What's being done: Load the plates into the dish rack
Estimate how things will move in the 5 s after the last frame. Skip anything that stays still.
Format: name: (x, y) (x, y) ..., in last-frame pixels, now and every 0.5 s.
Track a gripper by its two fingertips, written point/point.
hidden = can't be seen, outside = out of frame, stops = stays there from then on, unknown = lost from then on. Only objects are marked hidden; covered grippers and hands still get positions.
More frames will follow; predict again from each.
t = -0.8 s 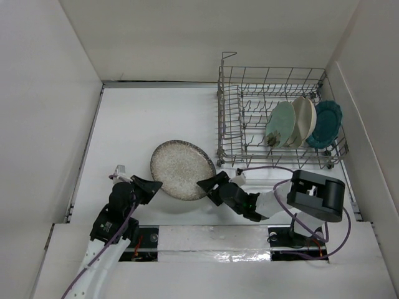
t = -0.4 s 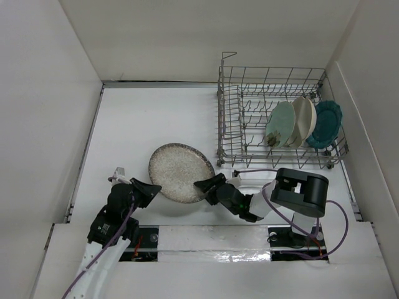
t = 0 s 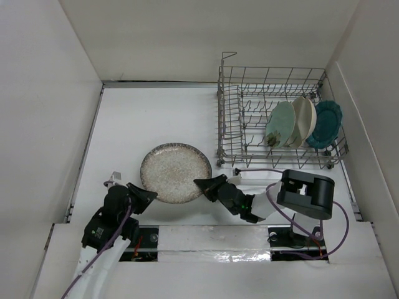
large speckled plate: (176, 173) (162, 159) (163, 140) (171, 132) (193, 114) (253, 87) (286, 87) (281, 97) (273, 108) (264, 114) (264, 117)
robot's left gripper: (155, 195)/(156, 193) (137, 187)/(145, 180) (136, 172)/(144, 166) (144, 165)/(153, 158) (153, 148)/(163, 143) (161, 142)/(169, 139) (160, 141)/(167, 139) (157, 142)/(165, 141) (152, 142)/(162, 141) stops
robot's right gripper: (195, 181)/(195, 181) (184, 169)/(185, 169) (186, 150)/(188, 149) (190, 141)/(192, 141) (211, 123)/(212, 124) (273, 98)/(274, 100) (304, 87)/(307, 88) (299, 94)/(302, 95) (286, 101)/(289, 101) (276, 105)/(278, 105) (270, 103)/(280, 104)

